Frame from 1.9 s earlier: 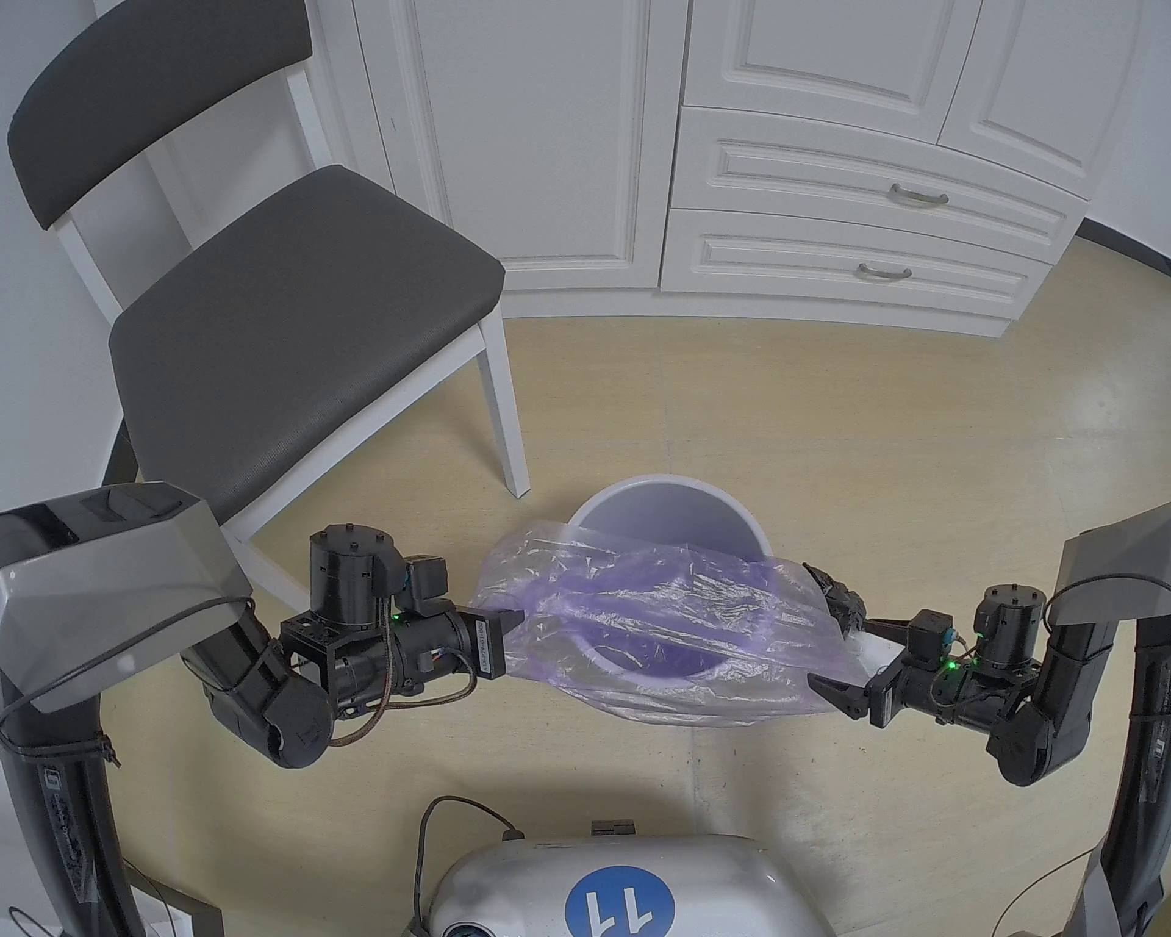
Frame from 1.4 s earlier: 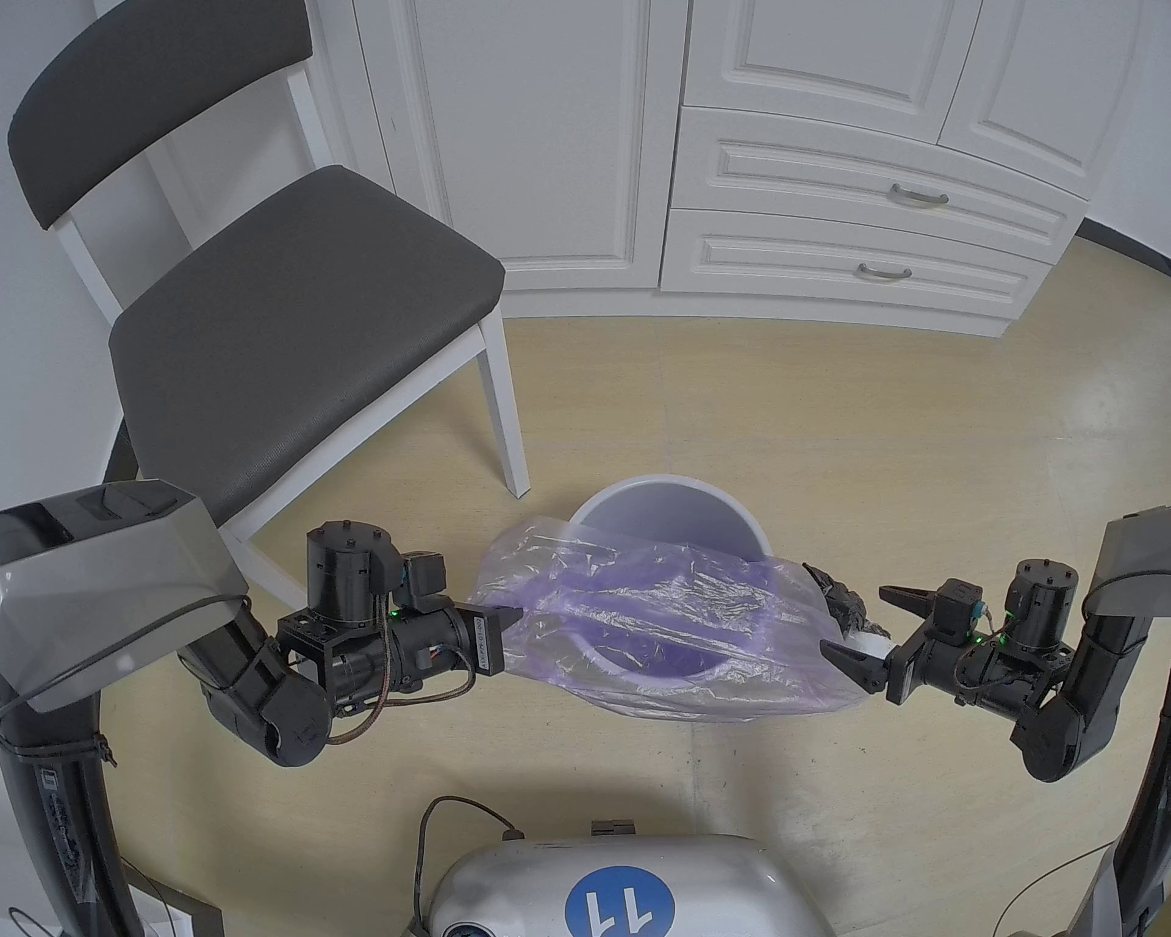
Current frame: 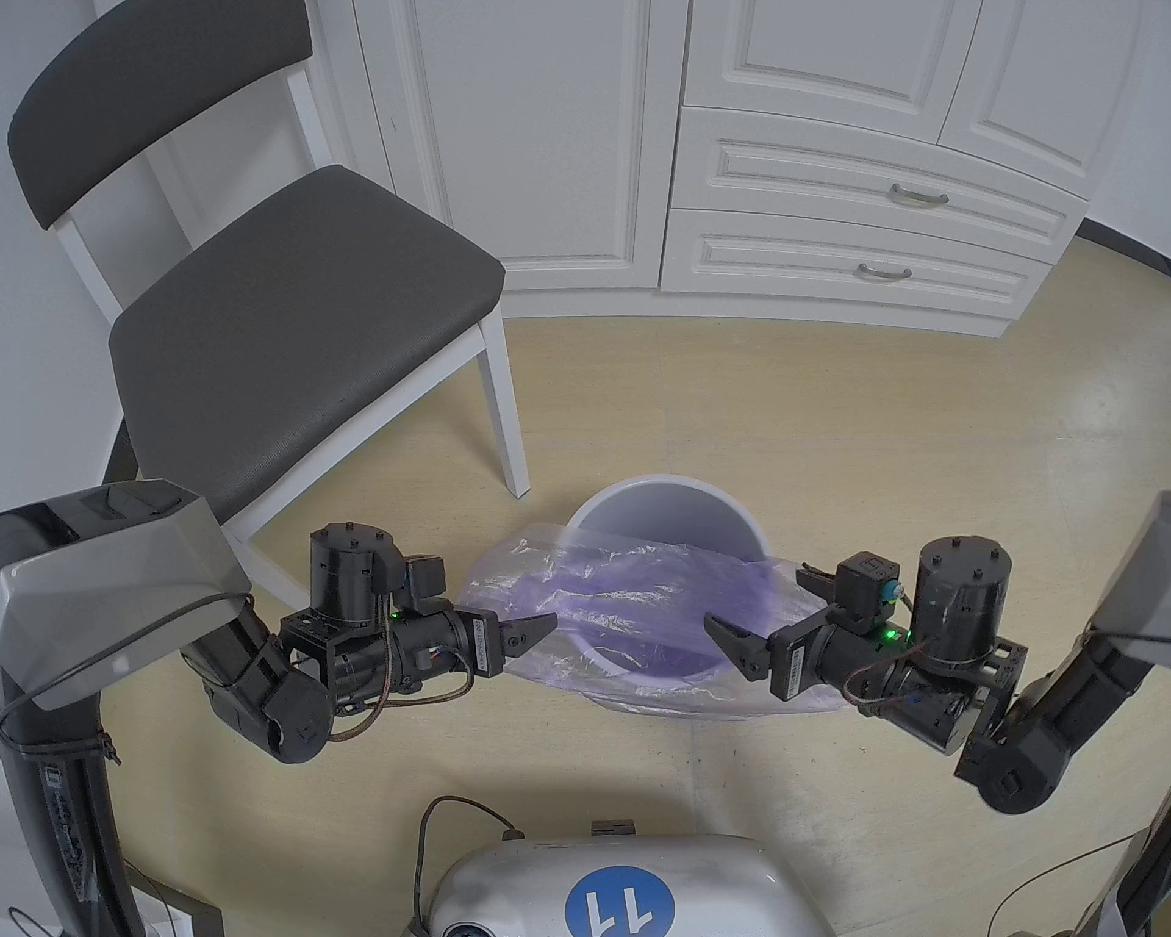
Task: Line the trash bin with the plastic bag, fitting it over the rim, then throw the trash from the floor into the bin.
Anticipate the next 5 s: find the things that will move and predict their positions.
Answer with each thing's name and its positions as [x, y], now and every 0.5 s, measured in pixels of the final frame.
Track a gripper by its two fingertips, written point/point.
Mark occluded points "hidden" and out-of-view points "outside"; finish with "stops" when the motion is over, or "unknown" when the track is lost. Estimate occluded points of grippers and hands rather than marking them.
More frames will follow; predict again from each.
translucent purple plastic bag: [659, 620] [659, 619] [659, 619] [657, 619] [656, 620] [657, 606] [666, 575] [678, 558] stops
robot's left gripper: [483, 613]/[553, 624] [462, 609]/[537, 618] [461, 609]/[535, 617] [454, 606]/[530, 616] [455, 602]/[531, 612] [456, 598]/[533, 609] [463, 578]/[540, 592] [483, 533]/[559, 540] [490, 532]/[565, 537] [494, 540]/[570, 547] [506, 546]/[588, 563]
robot's right gripper: [711, 619]/[798, 578] [652, 705]/[727, 630] [661, 659]/[740, 597] [662, 648]/[740, 593] [663, 634]/[737, 584] [718, 548]/[723, 546] [713, 469]/[717, 469] [713, 454]/[717, 454] [716, 432]/[720, 433] [674, 424]/[753, 442] [691, 469]/[777, 469]

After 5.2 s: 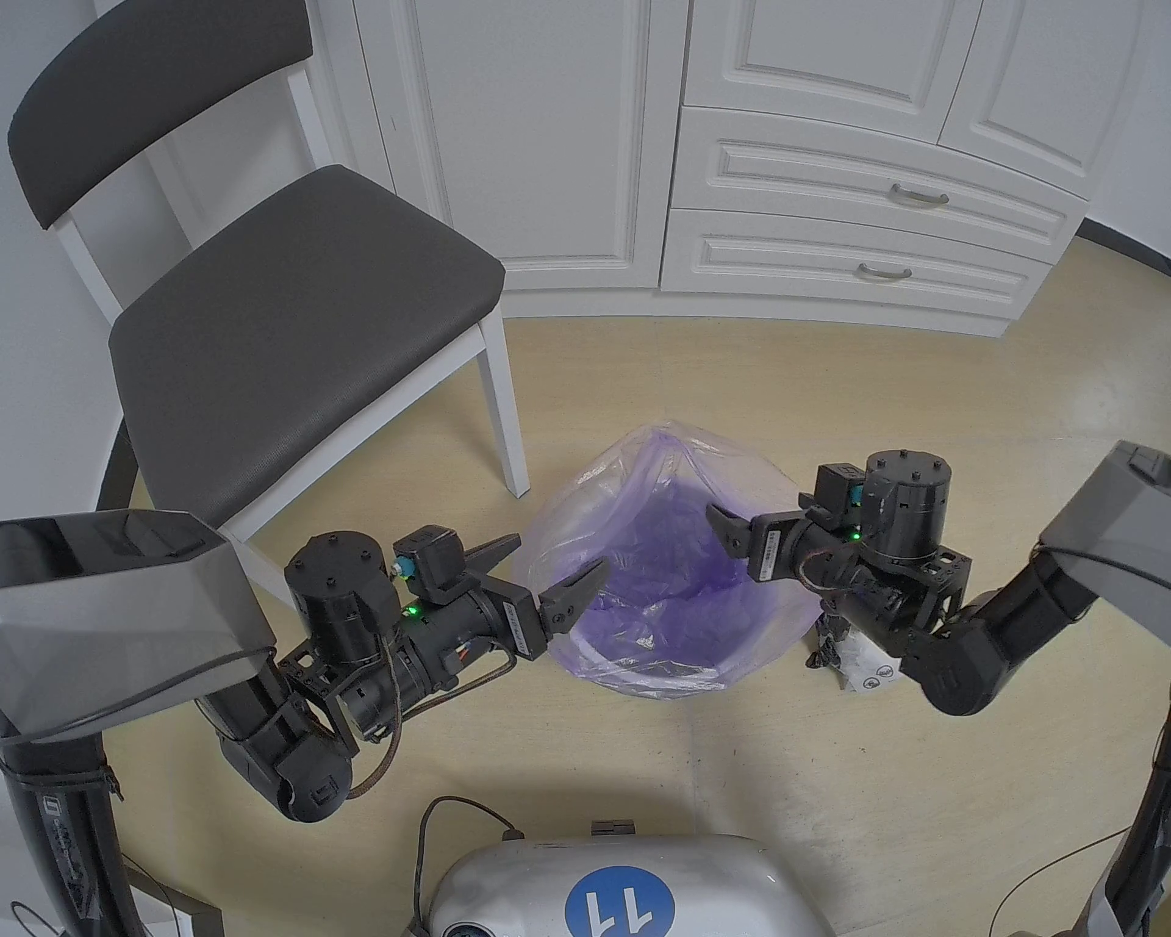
robot's left gripper: [519, 546]/[605, 568] [497, 541]/[596, 551] [473, 517]/[565, 515] [454, 513]/[541, 505] [446, 501]/[534, 491] [494, 532]/[590, 536] [469, 531]/[558, 530] [459, 520]/[541, 507] [449, 540]/[525, 522] [436, 551]/[515, 535] [434, 554]/[520, 547]
robot's right gripper: [712, 509]/[799, 500] [770, 544]/[855, 520] [784, 530]/[864, 514] [786, 494]/[863, 491] [769, 513]/[847, 506] [783, 509]/[862, 502] [798, 493]/[872, 493] [786, 467]/[856, 480] [777, 494]/[843, 508] [789, 511]/[858, 523] [795, 519]/[868, 522]

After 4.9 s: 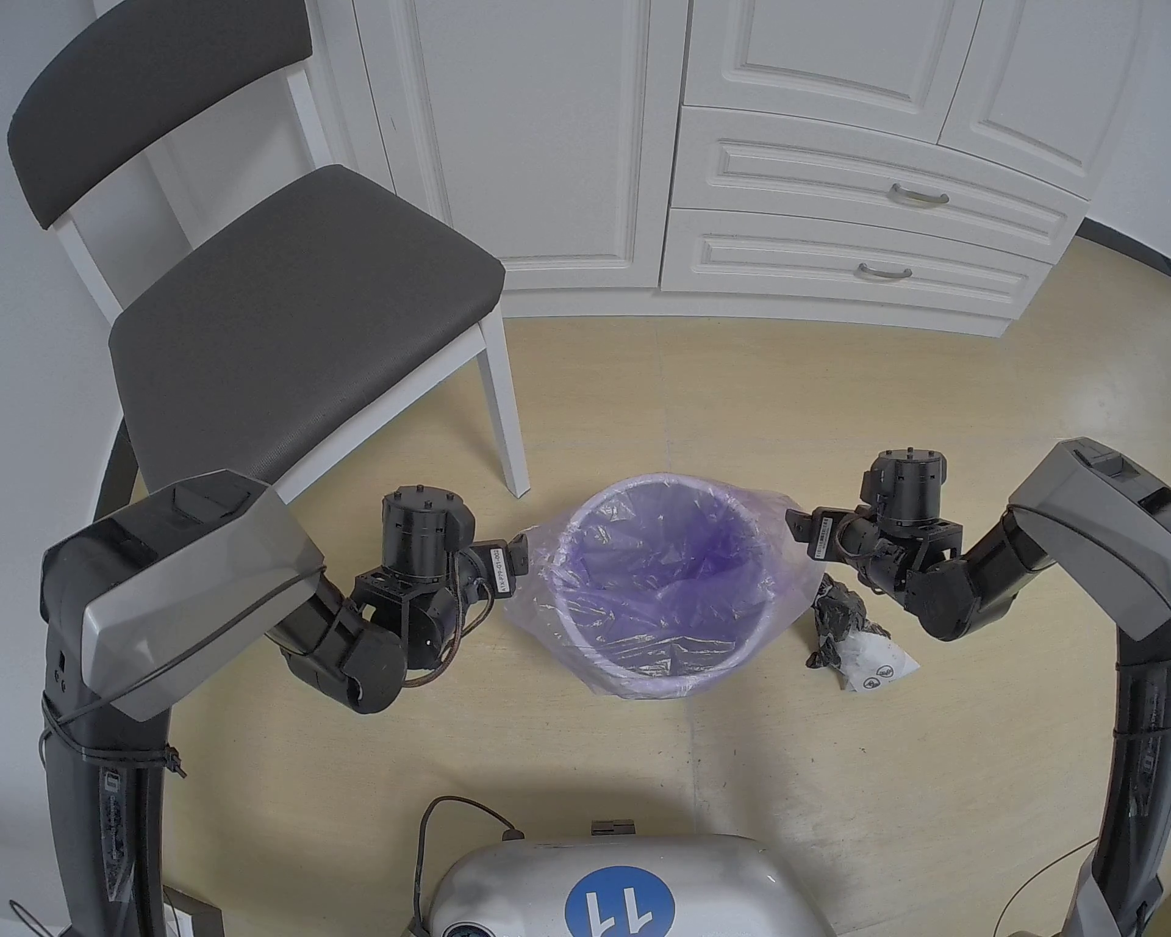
translucent purple plastic bag: [664, 580] [665, 581] [666, 582] [666, 582] [666, 582] [666, 582] [666, 582] [664, 583] [656, 583] [653, 599] [652, 607]
robot's left gripper: [435, 553]/[520, 544] [441, 582]/[528, 593] [436, 580]/[524, 593] [435, 575]/[524, 588] [438, 577]/[527, 591] [440, 579]/[531, 595] [441, 574]/[533, 592] [441, 575]/[533, 592] [441, 574]/[532, 591] [450, 573]/[540, 589] [477, 580]/[567, 597]
robot's right gripper: [792, 515]/[864, 521] [814, 550]/[888, 536] [806, 601]/[878, 575] [774, 658]/[845, 621] [751, 697]/[822, 650] [750, 704]/[821, 653] [761, 682]/[835, 628] [792, 623]/[865, 583] [759, 615]/[831, 590] [720, 699]/[790, 662] [714, 743]/[782, 697]

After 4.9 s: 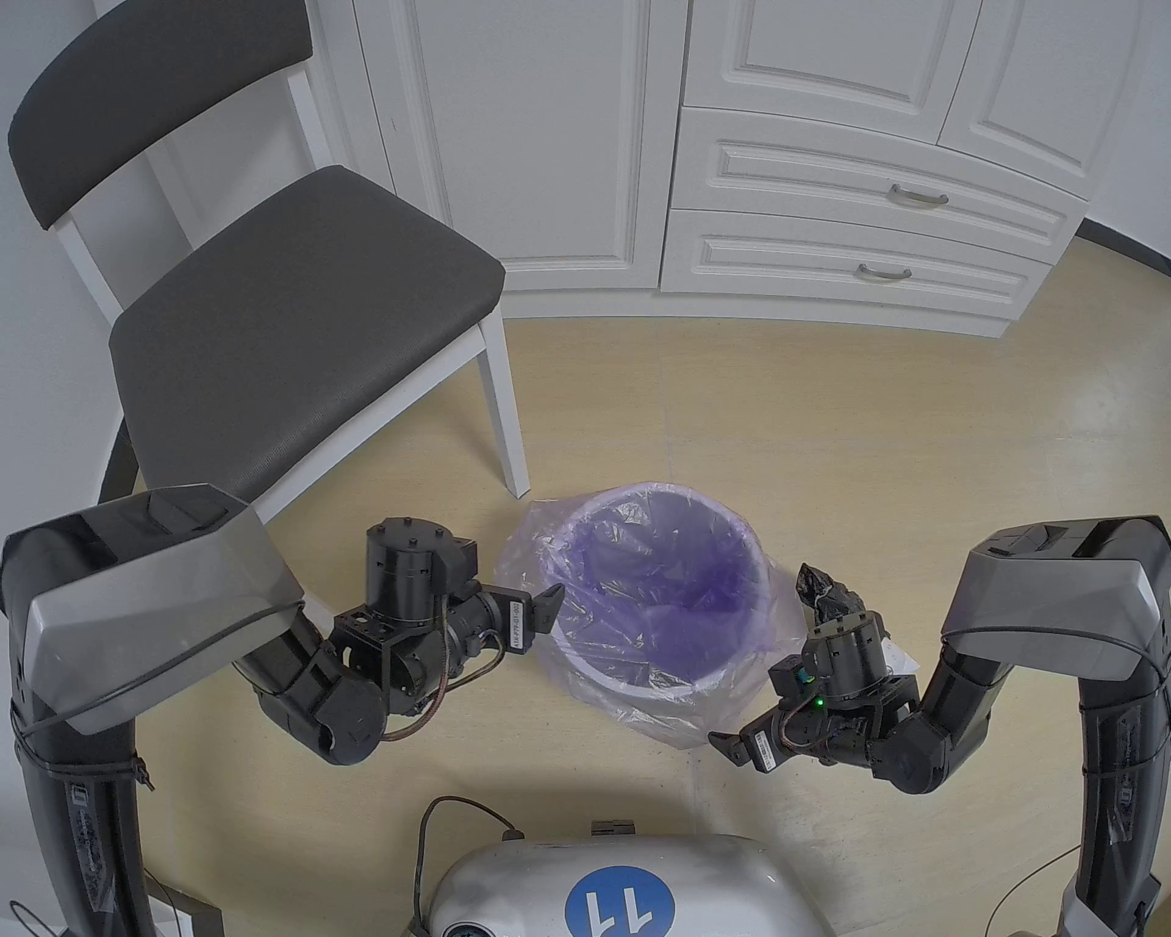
robot's left gripper: [469, 577]/[558, 593] [497, 553]/[589, 570] [517, 543]/[608, 561] [508, 561]/[594, 585] [483, 614]/[573, 640] [463, 626]/[561, 650] [444, 603]/[542, 618] [436, 594]/[520, 599] [448, 595]/[524, 601] [456, 596]/[528, 601] [469, 592]/[541, 591]
robot's right gripper: [715, 737]/[783, 692] [696, 781]/[761, 728] [689, 806]/[752, 747] [737, 738]/[803, 679] [769, 688]/[836, 638] [777, 661]/[843, 618] [804, 624]/[868, 595] [774, 618]/[836, 600] [764, 627]/[825, 611] [754, 615]/[815, 605] [753, 601]/[813, 599]

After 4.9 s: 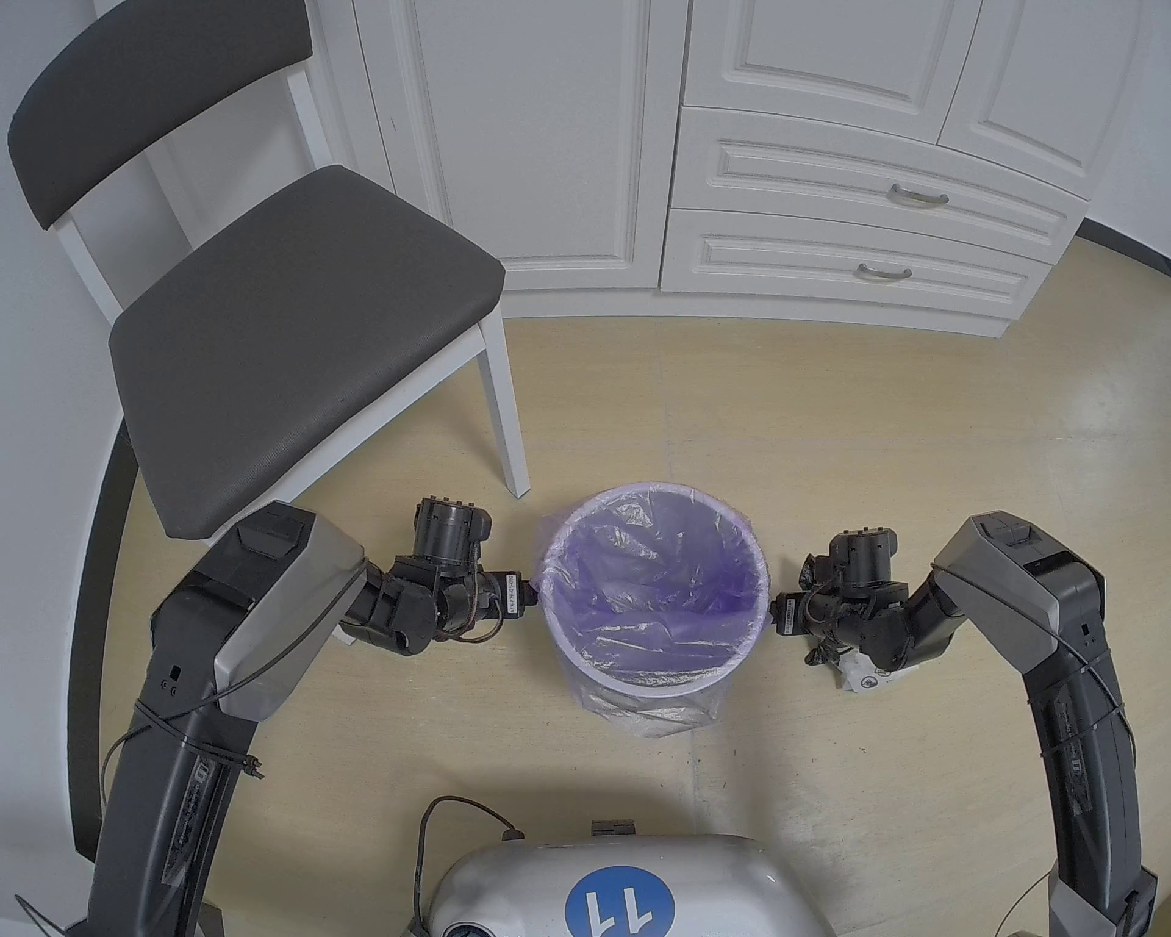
robot's left gripper: [465, 592]/[537, 591] [456, 626]/[531, 629] [438, 645]/[517, 652] [421, 640]/[503, 649] stops
robot's right gripper: [753, 606]/[813, 602] [756, 580]/[815, 585] [801, 575]/[862, 569] [730, 589]/[799, 563] [643, 621]/[707, 572] [635, 660]/[688, 614] [661, 640]/[663, 638] [656, 664]/[659, 661] [618, 661]/[676, 607] [639, 639]/[654, 627] [644, 638]/[647, 635]

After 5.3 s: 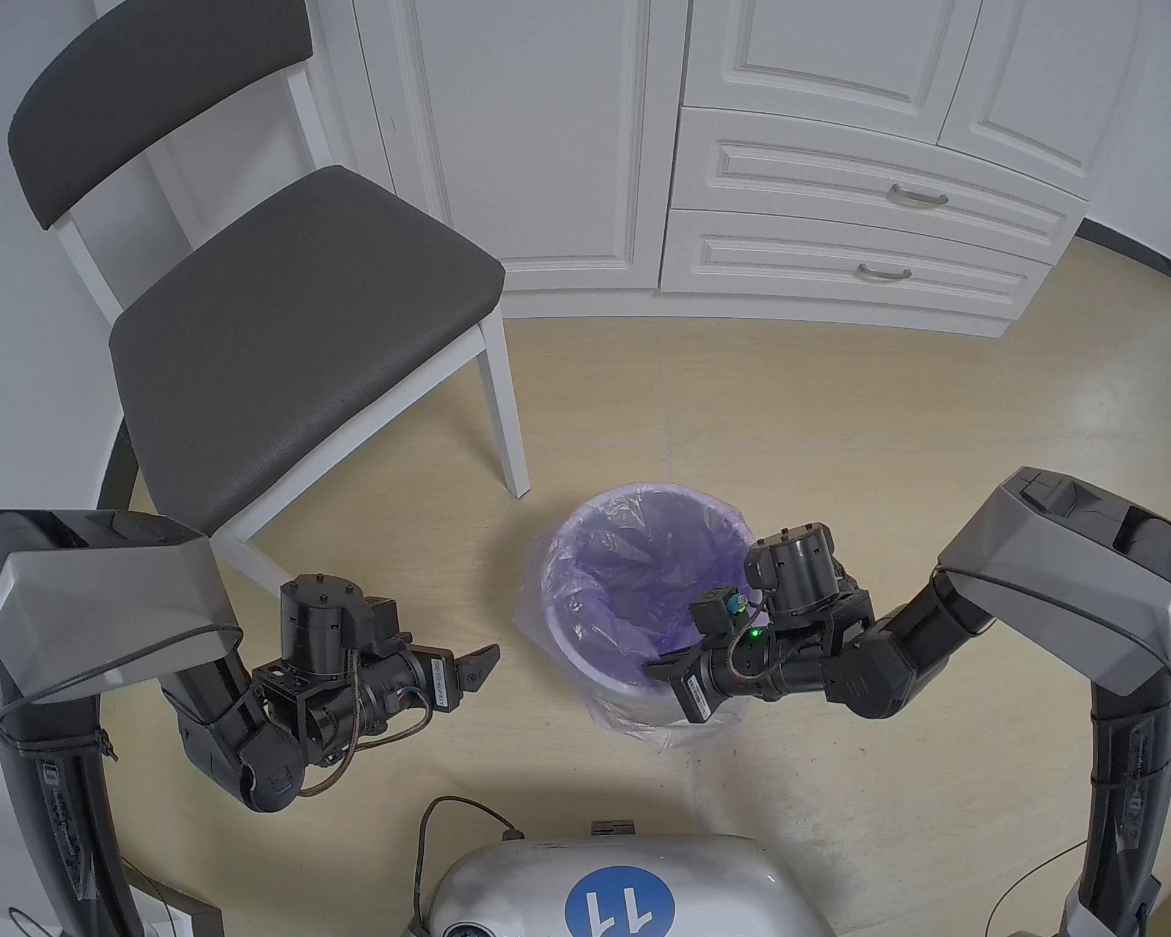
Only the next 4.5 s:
robot's left gripper: [412, 643]/[495, 654] [413, 645]/[497, 657] [415, 642]/[498, 653] [431, 633]/[516, 646] [499, 583]/[591, 597] [501, 590]/[590, 601] [458, 591]/[546, 595] [455, 587]/[541, 582] [452, 598]/[532, 593] [460, 615]/[536, 610]
robot's right gripper: [647, 670]/[650, 667] [625, 720]/[628, 716] [612, 757]/[632, 731] [615, 773]/[672, 702] [657, 680]/[728, 625] [717, 601]/[791, 562] [723, 614]/[794, 575] [729, 619]/[799, 580] [739, 610]/[809, 573] [757, 592]/[826, 560]

